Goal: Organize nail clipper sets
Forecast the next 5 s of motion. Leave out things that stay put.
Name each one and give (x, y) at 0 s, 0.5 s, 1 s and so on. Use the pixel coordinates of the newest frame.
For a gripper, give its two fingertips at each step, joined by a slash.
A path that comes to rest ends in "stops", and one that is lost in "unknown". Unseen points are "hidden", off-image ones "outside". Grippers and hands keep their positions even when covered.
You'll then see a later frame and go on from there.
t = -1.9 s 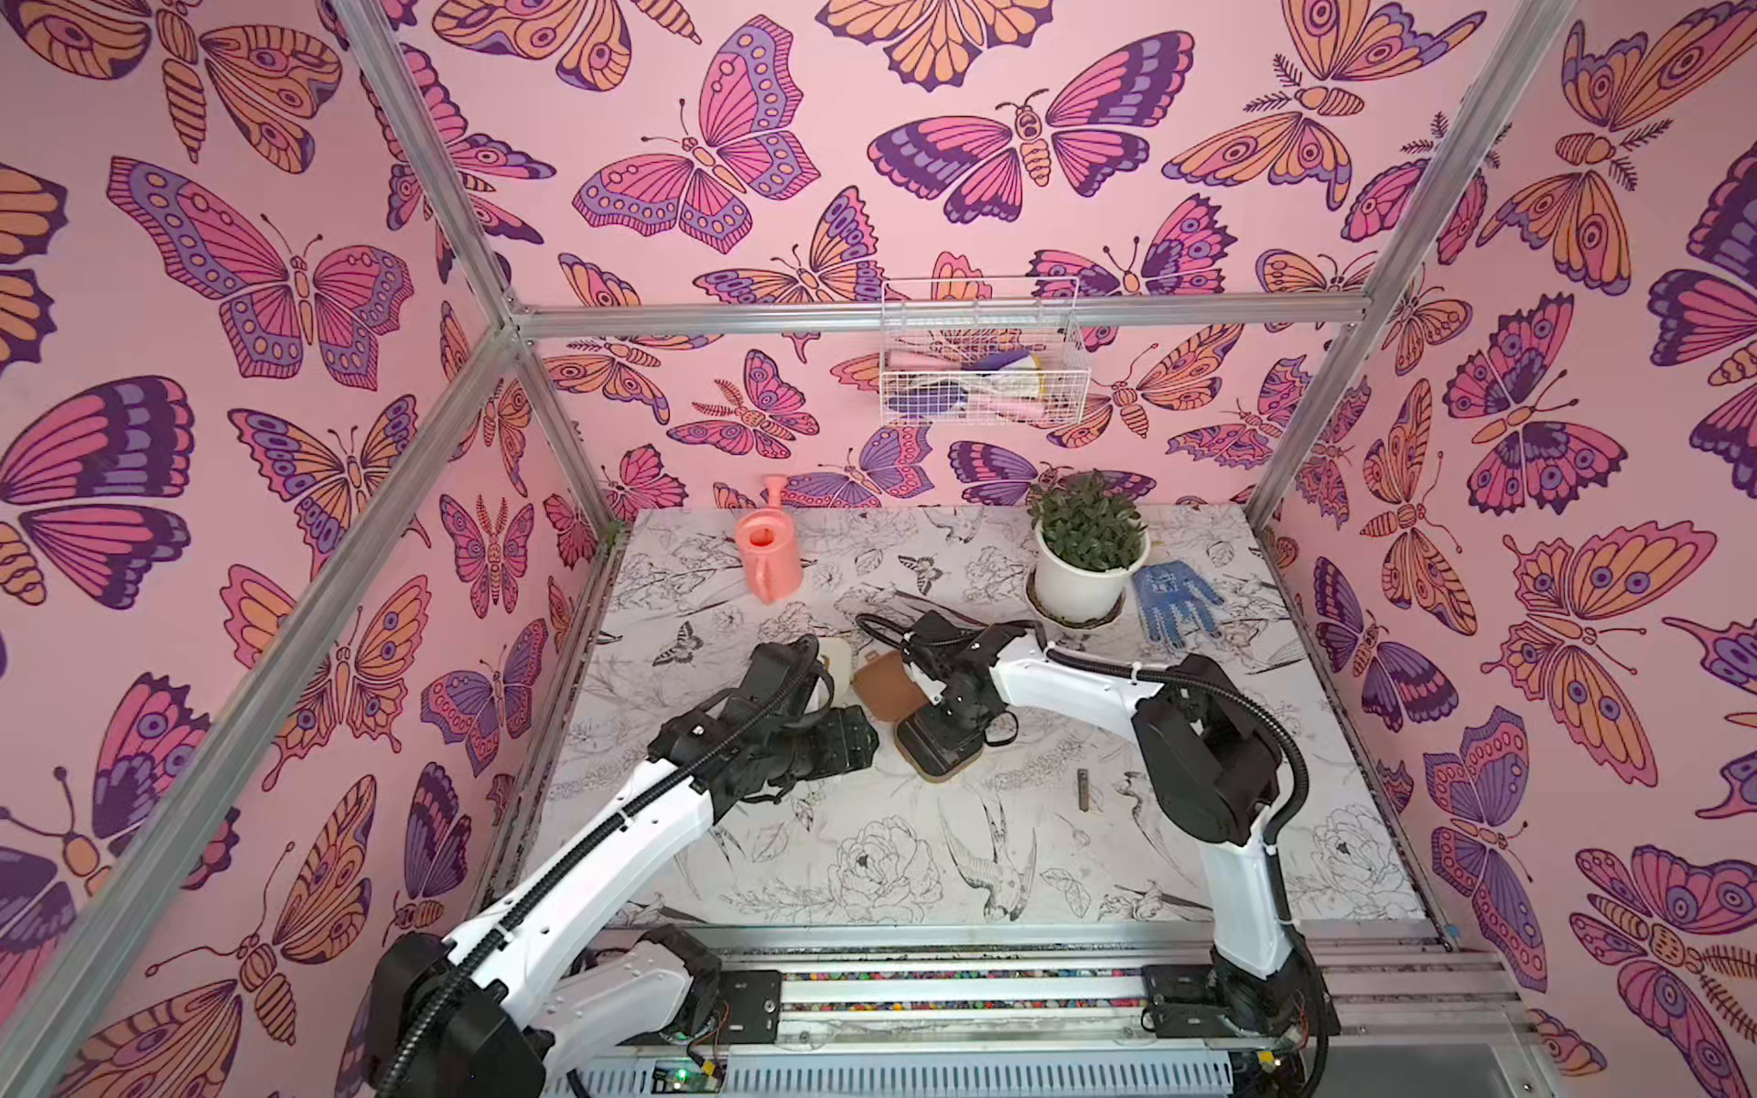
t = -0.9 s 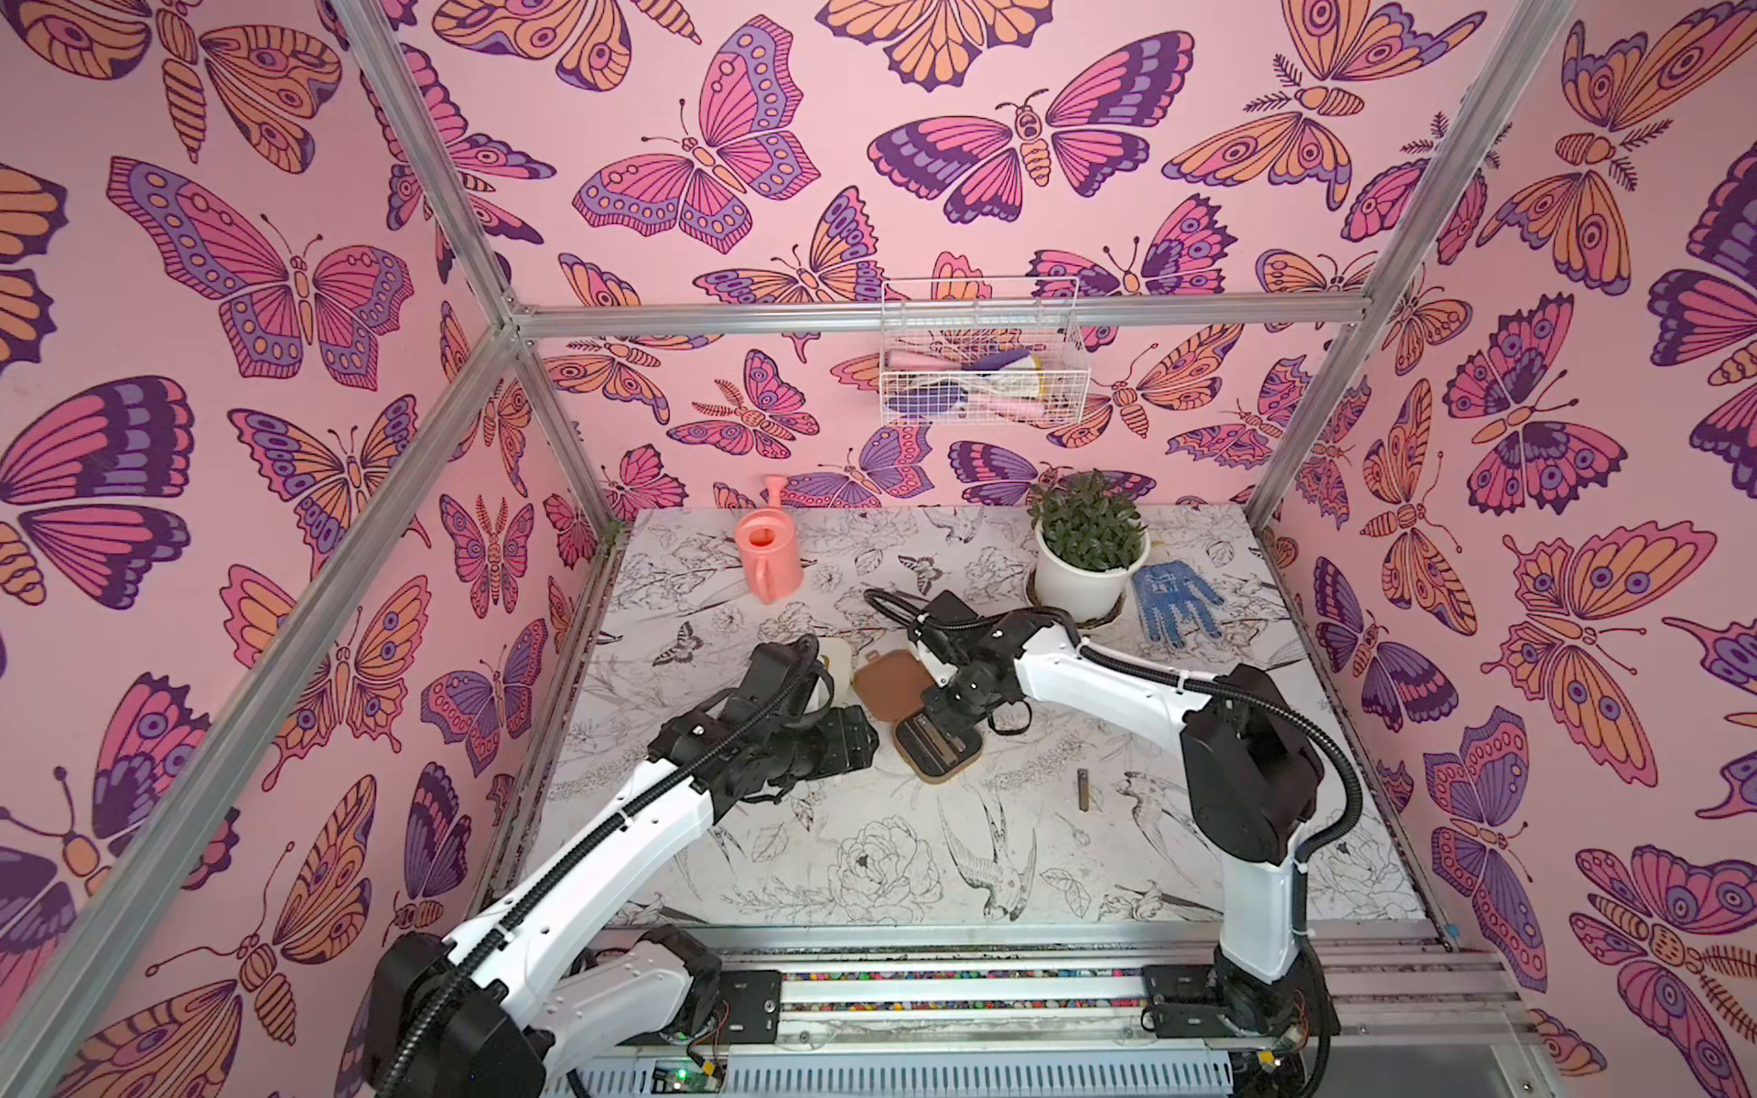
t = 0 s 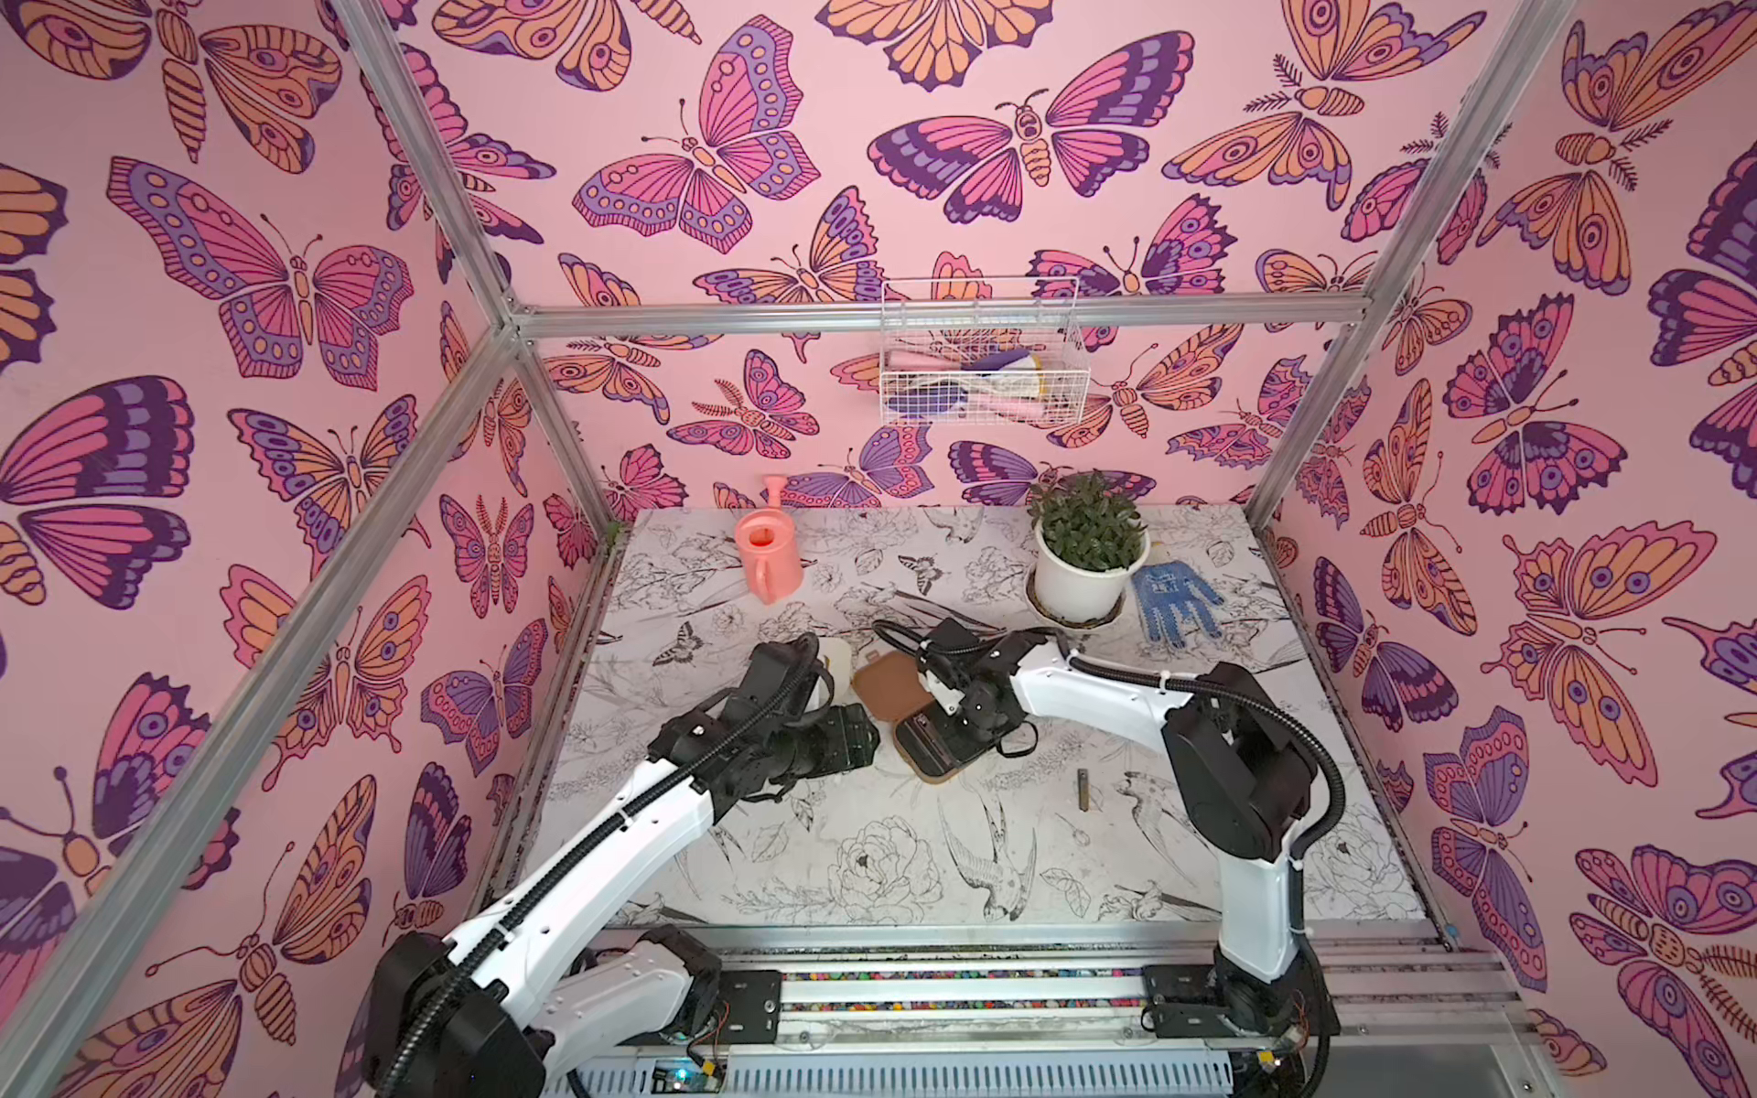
small metal nail clipper: (1082, 791) (1082, 791) (1082, 791) (1082, 791) (1082, 791) (1082, 791) (1082, 791) hidden hidden (955, 730) (955, 730)
robot's right gripper: (957, 747)/(957, 747) (955, 747)/(955, 747) (957, 744)/(957, 744) (989, 708)/(1009, 701) (1065, 790)/(1103, 787) (1068, 786)/(1086, 786) (1073, 792)/(1087, 793) (1077, 791)/(1084, 791) (1003, 733)/(1008, 730) (959, 723)/(963, 719) (961, 730)/(965, 727)

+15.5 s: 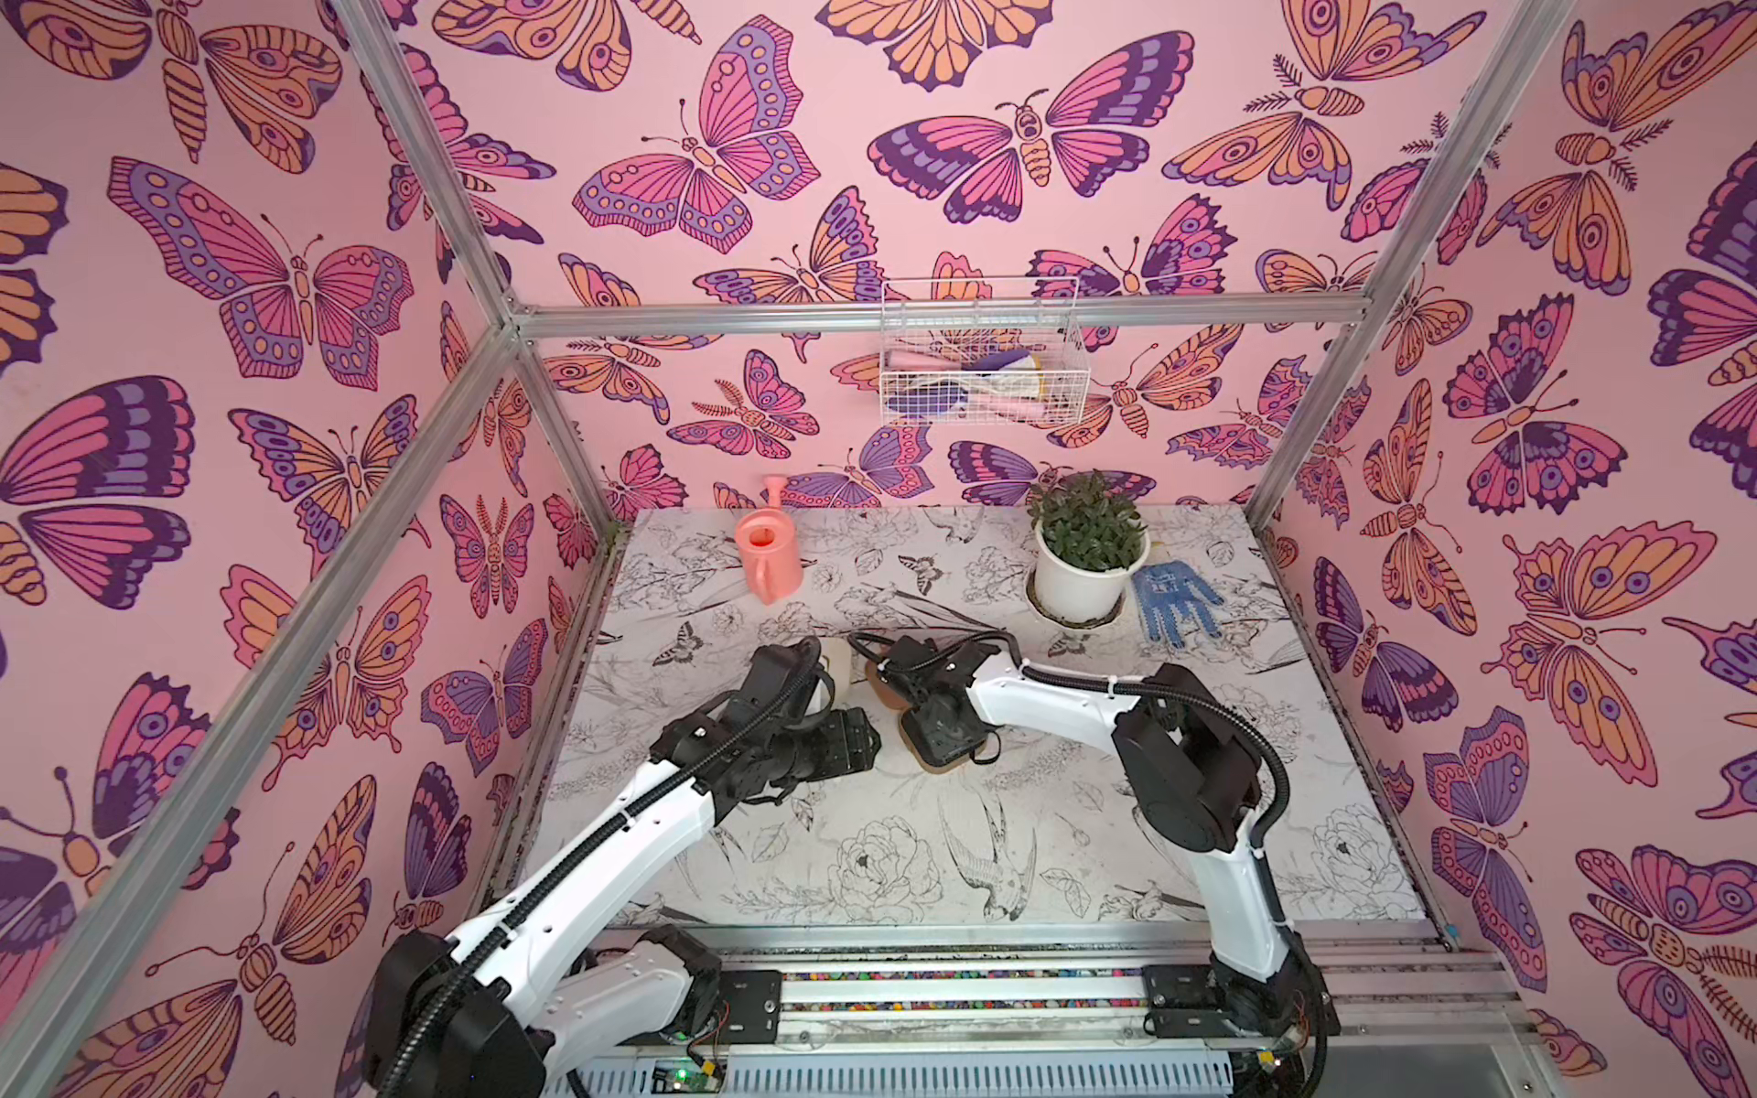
small metal nail clipper: hidden hidden (950, 724) (945, 718) (963, 714) (981, 710) stops
robot's left gripper: (828, 754)/(879, 742) (827, 746)/(880, 734) (823, 705)/(881, 694) (813, 703)/(872, 692) (814, 702)/(873, 693) (817, 704)/(875, 696) (815, 751)/(872, 743) (816, 793)/(870, 777) stops
robot's right gripper: (965, 732)/(965, 732) (960, 723)/(968, 720) (953, 739)/(981, 737) (958, 733)/(971, 734) (972, 727)/(981, 728) (992, 717)/(993, 717) (1022, 702)/(1023, 702) (1004, 694)/(1018, 681) (1024, 715)/(1045, 713) (1016, 721)/(1030, 722) (1018, 726)/(1021, 726)

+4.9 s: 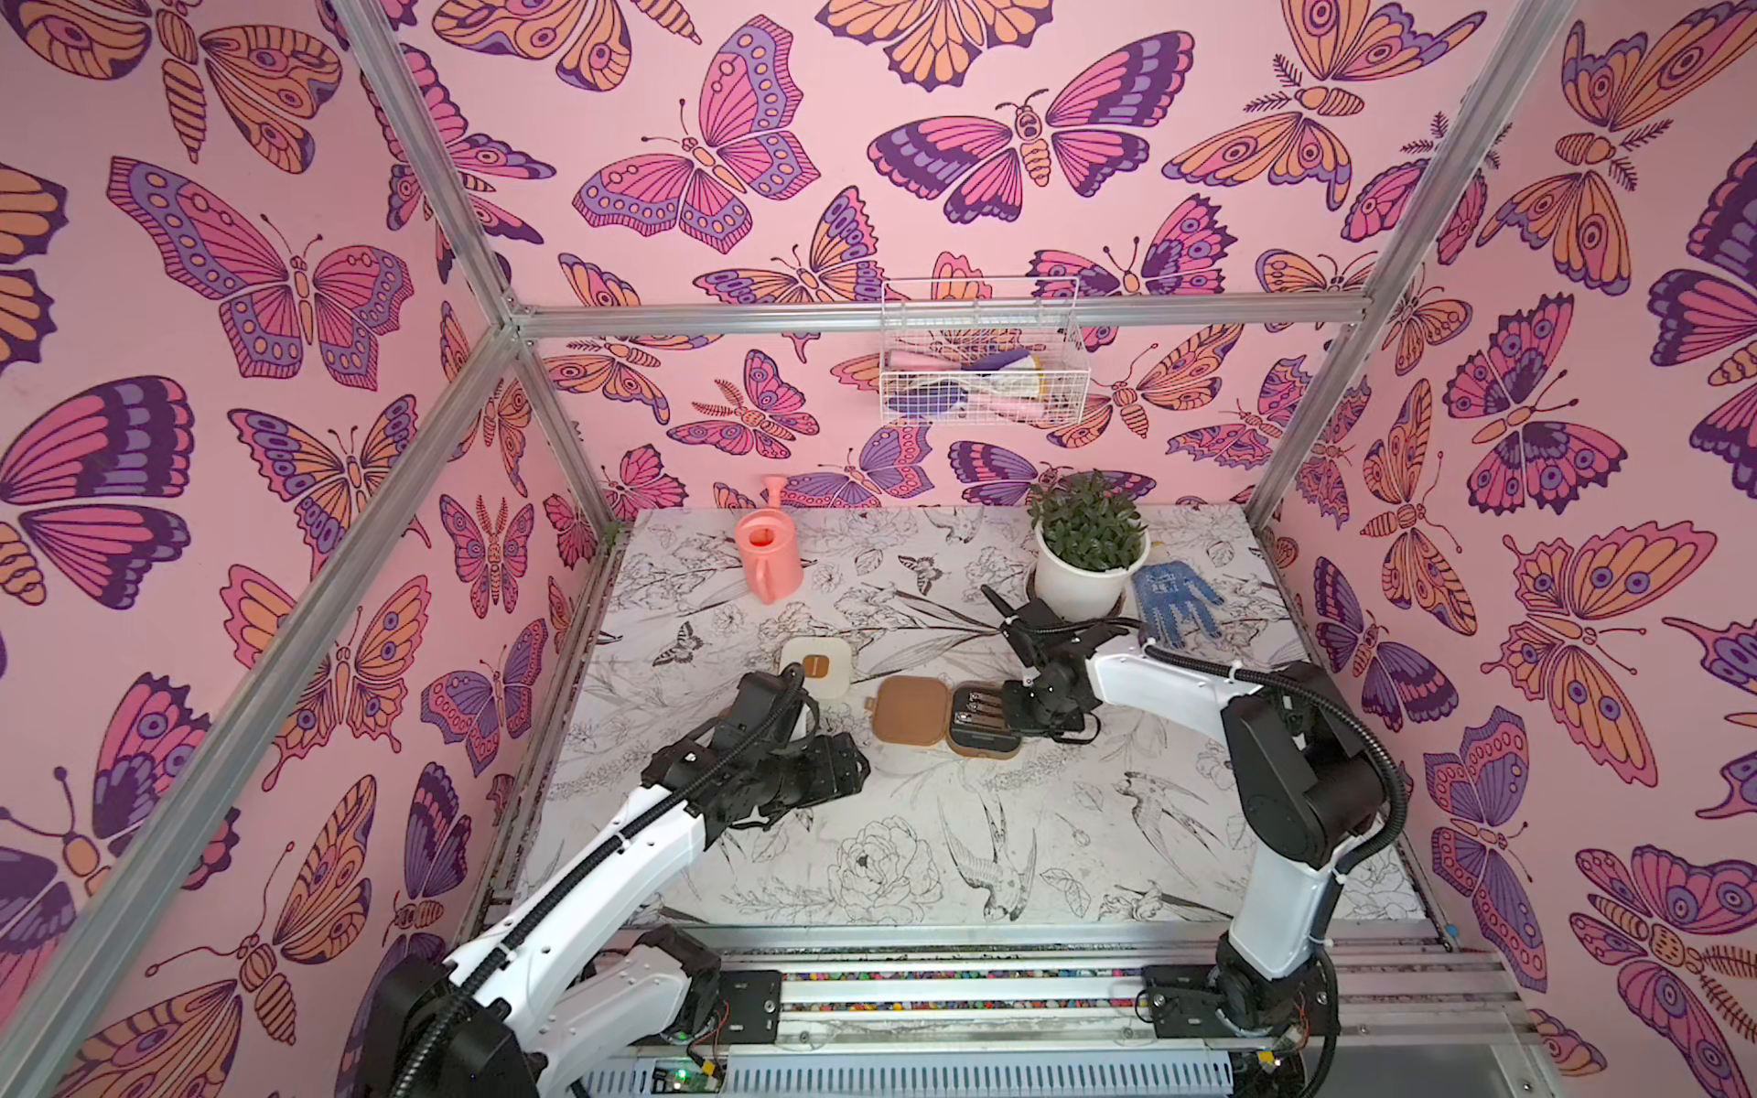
robot's left gripper: (815, 784)/(868, 767) (819, 779)/(871, 763) (827, 765)/(863, 752) (838, 752)/(873, 738) (854, 722)/(890, 707) (865, 720)/(901, 705) (887, 734)/(923, 721) (888, 740)/(925, 727) (894, 727)/(931, 715) (900, 750)/(942, 738) (888, 759)/(933, 749)
robot's right gripper: (1016, 727)/(1024, 727) (1026, 724)/(1026, 724) (1035, 714)/(1035, 715) (1026, 713)/(1027, 713) (1012, 730)/(1012, 730) (997, 738)/(997, 738) (975, 737)/(976, 737) (968, 727)/(989, 726) (1008, 709)/(1048, 707) (984, 700)/(1020, 703) (979, 722)/(1001, 725)

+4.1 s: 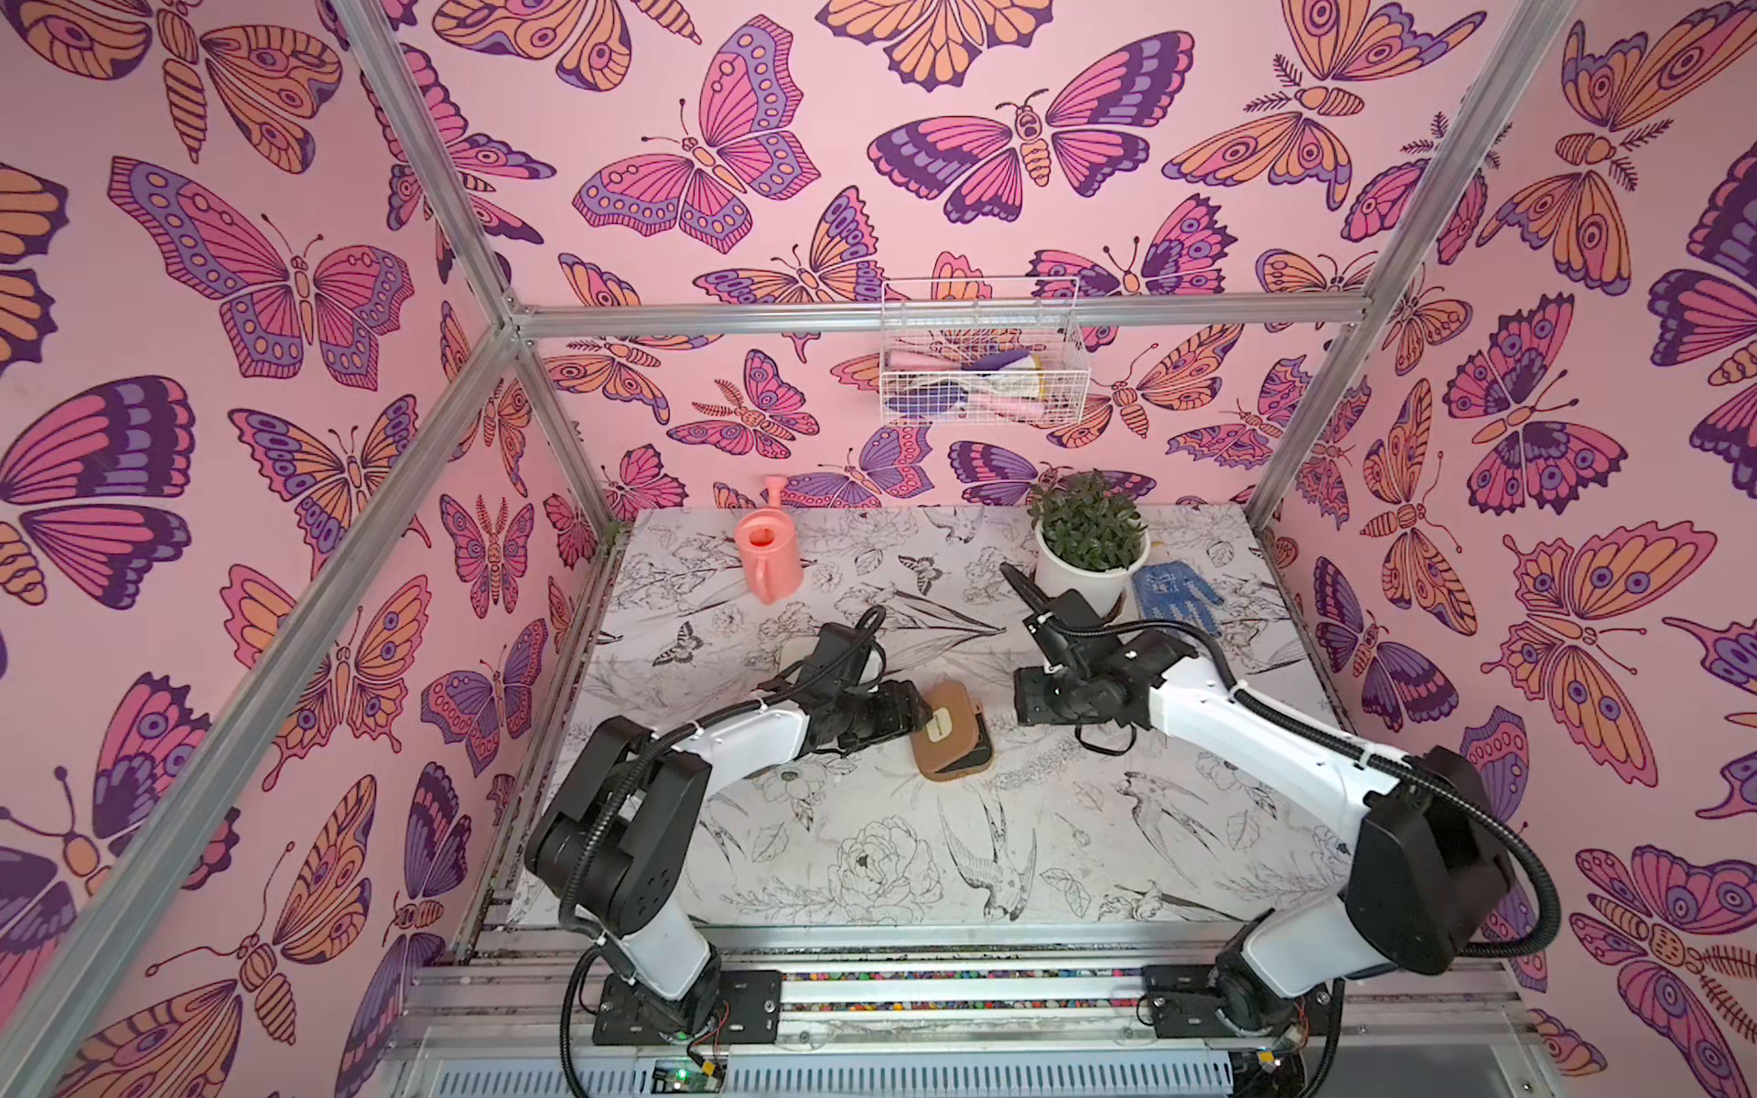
robot's right gripper: (1013, 702)/(1056, 702) (981, 706)/(1013, 709) (980, 724)/(1000, 727) (978, 731)/(996, 733) stops

